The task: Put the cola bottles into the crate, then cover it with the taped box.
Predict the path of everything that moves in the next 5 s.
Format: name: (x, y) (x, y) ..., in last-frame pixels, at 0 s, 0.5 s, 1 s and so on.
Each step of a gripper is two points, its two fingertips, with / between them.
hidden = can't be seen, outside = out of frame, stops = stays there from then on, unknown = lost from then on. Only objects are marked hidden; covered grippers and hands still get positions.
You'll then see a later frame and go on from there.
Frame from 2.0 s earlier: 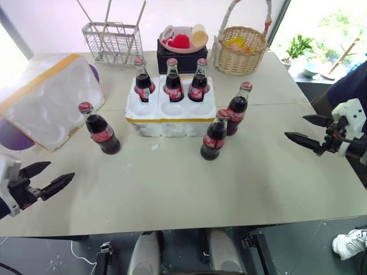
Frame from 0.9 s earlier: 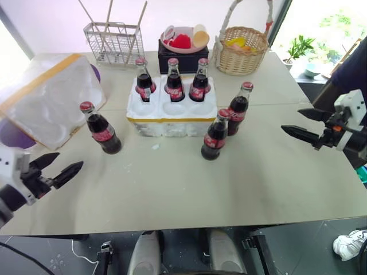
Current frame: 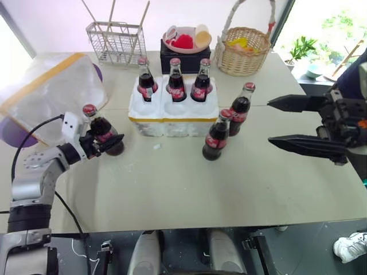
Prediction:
glass cola bottle: (104, 132) (107, 77) (141, 81) (148, 94) (148, 100) (147, 100) (146, 100) (143, 100) stops
glass cola bottle: (217, 137) (224, 137) (222, 137) (222, 137) (221, 137) (219, 136) (210, 117) (184, 74) (173, 99) stops
glass cola bottle: (239, 112) (247, 113) (245, 112) (245, 112) (243, 112) (241, 112) (240, 112) (237, 111) stops
white foam box with yellow tape: (50, 97) (60, 95) (57, 93) (57, 93) (55, 94) (53, 96) (52, 96) (49, 97) stops
left gripper: (103, 129)/(124, 135) (116, 76)/(136, 89) (143, 80)/(161, 88) (144, 88)/(159, 101) (147, 99)/(158, 119) (160, 129)/(167, 153) (149, 125)/(160, 146) (130, 116)/(145, 133) (132, 115)/(149, 133) (146, 112)/(160, 131) (162, 108)/(174, 129)
right gripper: (267, 103)/(268, 139) (268, 102)/(263, 133) (265, 108)/(255, 135) (262, 122)/(248, 144) (246, 132)/(232, 147) (225, 130)/(211, 142) (208, 113)/(193, 122) (179, 73)/(166, 81) (172, 100)/(157, 108) (239, 124)/(221, 132) (255, 114)/(235, 119)

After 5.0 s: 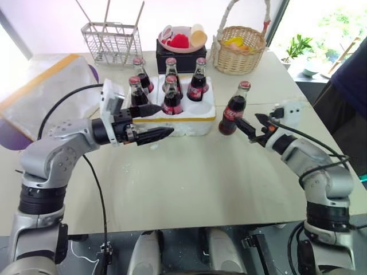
glass cola bottle: (235, 111) (239, 85) (245, 53) (223, 72) (203, 100) stops
white foam box with yellow tape: (47, 99) (47, 99) (47, 99) (47, 99) (47, 99) (49, 97) (51, 95) (53, 93) (54, 92) (56, 91) (57, 91)
left gripper: (162, 108)/(174, 129) (159, 109)/(171, 130) (154, 111)/(167, 132) (133, 113)/(147, 134) (100, 115)/(115, 137) (68, 118)/(81, 137) (35, 120)/(48, 138) (24, 122)/(37, 137) (24, 123)/(38, 135) (26, 124)/(39, 134) (32, 125)/(40, 132)
right gripper: (255, 114)/(235, 119) (246, 86)/(227, 90) (239, 53)/(220, 57) (223, 69)/(206, 78) (218, 93)/(202, 109) (240, 86)/(224, 105) (262, 79)/(246, 100) (270, 77)/(254, 99) (270, 76)/(252, 99) stops

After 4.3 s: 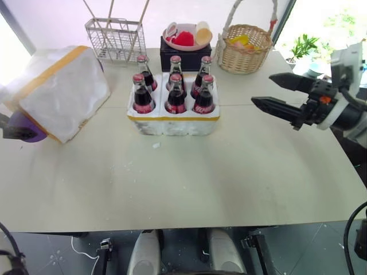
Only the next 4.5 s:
white foam box with yellow tape: (56, 91) (57, 91) (58, 90) (59, 90) (59, 84) (84, 56) (140, 40) (155, 55) (169, 71) (174, 81)
left gripper: (24, 123)/(38, 134) (29, 124)/(40, 133) (35, 125)/(42, 132) (39, 126)/(43, 130) (39, 120)/(42, 123) (51, 80)/(54, 84) (89, 41)/(92, 47) (102, 51)/(105, 64) (115, 61)/(118, 81) (122, 68)/(125, 95)
right gripper: (268, 77)/(251, 99) (269, 76)/(251, 98) (269, 75)/(251, 97) (271, 75)/(252, 96) (274, 77)/(256, 98) (276, 80)/(256, 100) (278, 83)/(258, 101) (279, 84)/(259, 102) (280, 86)/(259, 103) (280, 88)/(259, 105)

